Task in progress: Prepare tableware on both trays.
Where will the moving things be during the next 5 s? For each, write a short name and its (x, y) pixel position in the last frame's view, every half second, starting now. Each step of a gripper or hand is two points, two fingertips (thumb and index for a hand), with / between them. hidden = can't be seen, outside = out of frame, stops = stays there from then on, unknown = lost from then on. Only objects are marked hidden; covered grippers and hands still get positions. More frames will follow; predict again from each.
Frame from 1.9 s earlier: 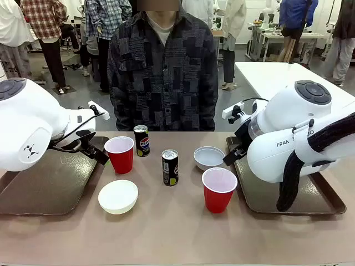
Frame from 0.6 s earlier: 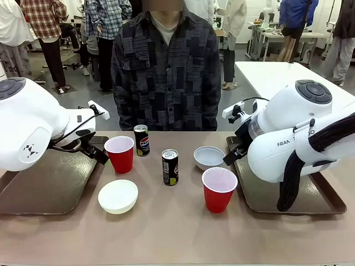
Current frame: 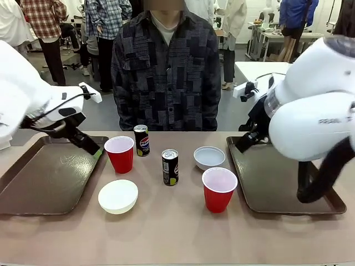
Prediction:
hand on the left: outside outside outside outside outside outside outside outside outside (133, 116)/(129, 122) (151, 130)/(141, 139)
robot's left gripper: (98, 155)/(80, 142) (68, 169)/(50, 153) (64, 170)/(45, 153) (44, 139)/(33, 137) outside outside outside stops
robot's right gripper: (260, 138)/(239, 151) (298, 165)/(272, 180) (304, 165)/(276, 181) (324, 163)/(300, 164) outside outside outside stops

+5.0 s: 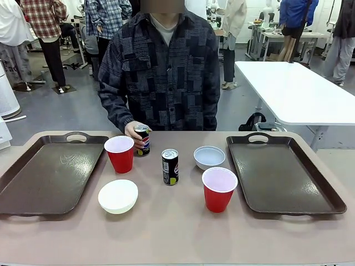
black Pepsi can: (143, 140) (144, 141) (158, 97) (154, 83) (118, 91) (57, 127) (50, 142) (45, 151) stops
hand on the left: (151, 130)/(141, 139) (153, 136)/(146, 142) (170, 96)/(164, 105) (162, 77)/(161, 82) (125, 84)/(119, 88) (67, 120)/(48, 122) (56, 125)/(46, 125) (65, 127)/(63, 124) outside outside outside
robot's right gripper: outside outside outside/(338, 101) (303, 121)/(273, 111) (291, 122)/(263, 113) (276, 122)/(248, 117) (241, 140)/(217, 142) (233, 154)/(214, 157) (226, 161)/(218, 162) (224, 158)/(223, 158) (224, 149)/(224, 149)

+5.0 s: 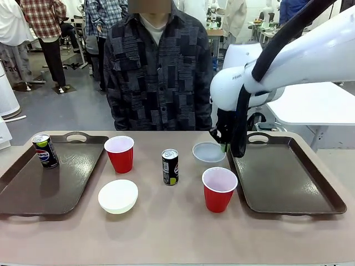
red plastic cup: (219, 189) (219, 189) (219, 189) (219, 189) (219, 178) (232, 155) (257, 147) (266, 152) stops
pale blue-grey bowl: (209, 155) (233, 146) (262, 142) (288, 145) (293, 149) (290, 157) (297, 167) (316, 182) (303, 182) (291, 181) (287, 180)
hand on the right: outside outside (196, 139)/(208, 145) (203, 172)/(234, 180) (206, 170)/(234, 183) (220, 149)/(247, 160) (244, 142)/(271, 150) (250, 148)/(281, 154) outside outside outside
robot's right gripper: (224, 149)/(224, 149) (245, 129)/(245, 129) (282, 140)/(282, 140) (313, 145)/(313, 145) (314, 146)/(313, 146) (309, 155)/(308, 155) (319, 165)/(319, 165) (337, 177)/(337, 177) (325, 175)/(324, 175) (310, 180)/(309, 180) (303, 178)/(302, 178)

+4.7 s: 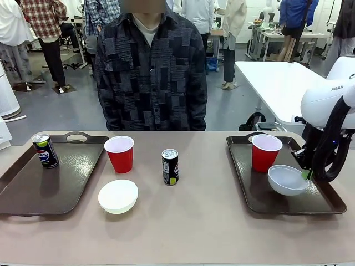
red plastic cup: (120, 154) (120, 154) (120, 154) (120, 154) (120, 154) (120, 154) (120, 154) (119, 155) (135, 122) (155, 81) (166, 69)
hand on the left: outside outside outside outside outside (128, 124)/(120, 131) (133, 144)/(107, 152) (134, 148)/(106, 159) (139, 117)/(131, 127) (147, 79)/(163, 86) (153, 67)/(176, 72)
robot's left gripper: outside outside outside outside outside outside outside outside (15, 134)/outside (61, 146)/(34, 143) (94, 152)/(68, 147)
robot's right gripper: (306, 179)/(306, 179) (309, 179)/(295, 178) (320, 169)/(292, 169) (337, 156)/(306, 156) (345, 153)/(312, 153) (344, 154)/(311, 154) (344, 154)/(311, 154) (347, 152)/(317, 143) outside outside outside

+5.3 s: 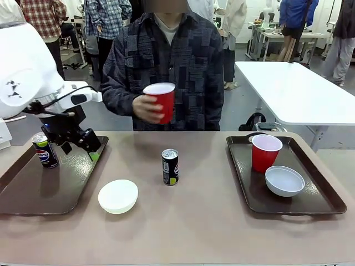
red plastic cup: (160, 103) (68, 142) (68, 149) (68, 154) stops
white bowl: (118, 197) (118, 197) (118, 197) (118, 197) (118, 197) (118, 197) (118, 197) (118, 197) (118, 196) (114, 193) (82, 171)
hand on the left: (158, 93)/(156, 100) (85, 137)/(53, 148) (90, 139)/(67, 141) (93, 140)/(76, 137) outside outside outside outside outside outside outside
hand on the right: outside outside outside outside outside outside outside outside outside (180, 141)/(186, 145) (166, 157)/(173, 169)
robot's left gripper: (95, 159)/(70, 152) (11, 180)/outside outside (46, 167)/(24, 160) (94, 181)/(69, 172) (106, 185)/(80, 178) (107, 184)/(82, 177) (108, 192)/(103, 191) (108, 200)/(100, 197) (102, 193)/(100, 192) (69, 172)/(68, 171)

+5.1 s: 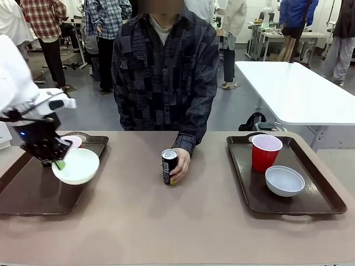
black Pepsi can: (170, 167) (168, 113) (168, 70) (188, 93) (240, 131) (244, 140) stops
white bowl: (75, 166) (51, 164) (45, 172) (51, 182) (49, 187) stops
hand on the right: (163, 161)/(170, 173) (173, 109)/(158, 119) (176, 62)/(155, 69) (181, 83)/(180, 88) (231, 127)/(244, 129) (235, 139)/(249, 138) (241, 121)/(248, 122) outside outside outside outside
robot's left gripper: (61, 167)/(59, 167) (34, 165)/(33, 165) (31, 175)/(30, 175) (37, 186)/(35, 186) (42, 187)/(33, 187) (48, 184)/(25, 185) (47, 165)/(18, 166) (41, 161)/(10, 163) (42, 162)/(11, 164) (42, 161)/(12, 163) (35, 126)/(18, 142)

